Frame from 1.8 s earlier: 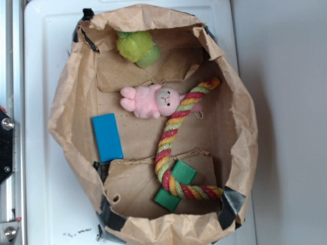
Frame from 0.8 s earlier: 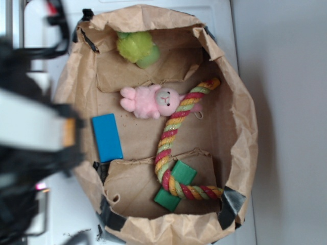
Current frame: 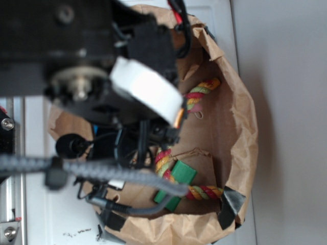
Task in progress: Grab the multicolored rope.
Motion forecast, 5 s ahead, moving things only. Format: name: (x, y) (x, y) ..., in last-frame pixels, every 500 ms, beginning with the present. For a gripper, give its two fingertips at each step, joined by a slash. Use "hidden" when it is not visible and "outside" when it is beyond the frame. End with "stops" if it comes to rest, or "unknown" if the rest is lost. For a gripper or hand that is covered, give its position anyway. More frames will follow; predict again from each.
black robot gripper: (119, 176)/(142, 95) (135, 170)/(158, 99) (139, 168)/(162, 100) (141, 167)/(167, 103) (139, 159)/(174, 106) (132, 157)/(171, 109) (125, 155)/(167, 112) (116, 156)/(160, 115) (105, 160)/(151, 117) (103, 161)/(148, 116) (137, 147)/(172, 105)

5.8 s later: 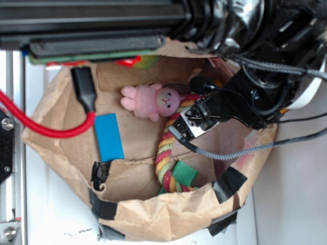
black robot gripper: (192, 126)/(211, 87) (192, 126)/(211, 87) (192, 126)/(211, 87) (169, 129)/(199, 91) (146, 125)/(192, 99) (128, 119)/(186, 106) (128, 119)/(182, 107) (129, 125)/(183, 120) (130, 134)/(184, 133) (137, 149)/(190, 153) (145, 148)/(197, 150)

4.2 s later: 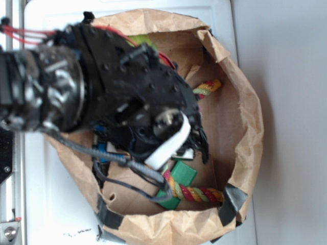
multicolored twisted rope: (174, 143) (174, 143) (174, 143) (174, 143) (173, 144) (176, 140) (180, 131) (185, 122) (185, 110) (160, 105) (152, 107)
black robot gripper: (125, 151)/(178, 153) (146, 148)/(198, 152) (140, 148)/(191, 149) (136, 148)/(185, 147) (146, 147)/(181, 146) (159, 140)/(178, 137) (163, 130)/(180, 121) (168, 119)/(183, 106) (168, 109)/(178, 92) (136, 113)/(147, 94) (127, 126)/(133, 104)

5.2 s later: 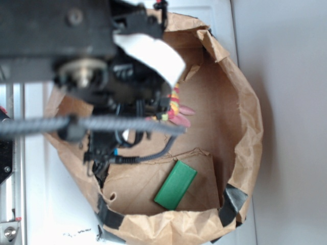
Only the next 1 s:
black robot gripper: (125, 132)/(129, 109) (131, 144)/(131, 119) (139, 144)/(137, 118)

